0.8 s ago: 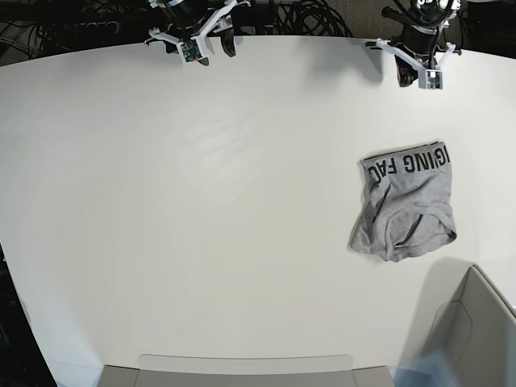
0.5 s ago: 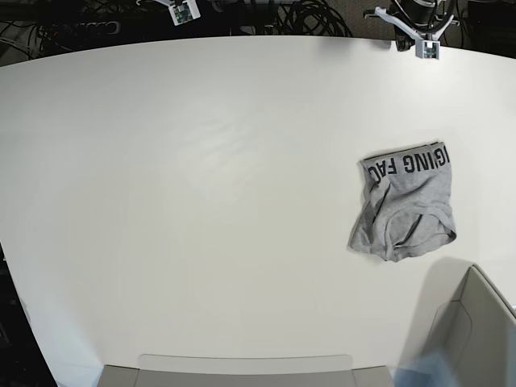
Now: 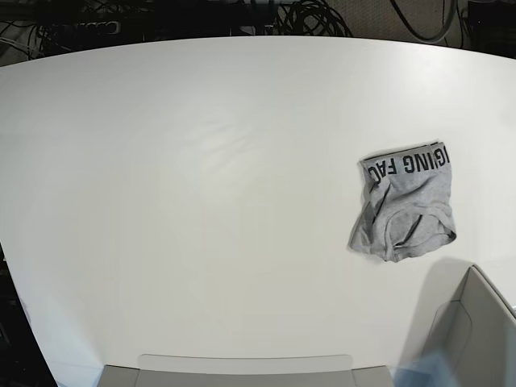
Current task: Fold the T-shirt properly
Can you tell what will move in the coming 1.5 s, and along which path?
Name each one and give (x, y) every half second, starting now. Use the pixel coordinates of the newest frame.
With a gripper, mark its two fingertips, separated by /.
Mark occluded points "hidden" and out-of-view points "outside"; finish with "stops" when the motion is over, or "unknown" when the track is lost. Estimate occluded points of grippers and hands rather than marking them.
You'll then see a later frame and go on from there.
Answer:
robot's left gripper: outside outside (358, 2)/(358, 2) (361, 4)/(358, 4)
robot's right gripper: outside outside (136, 9)/(120, 10) (126, 24)/(110, 27)

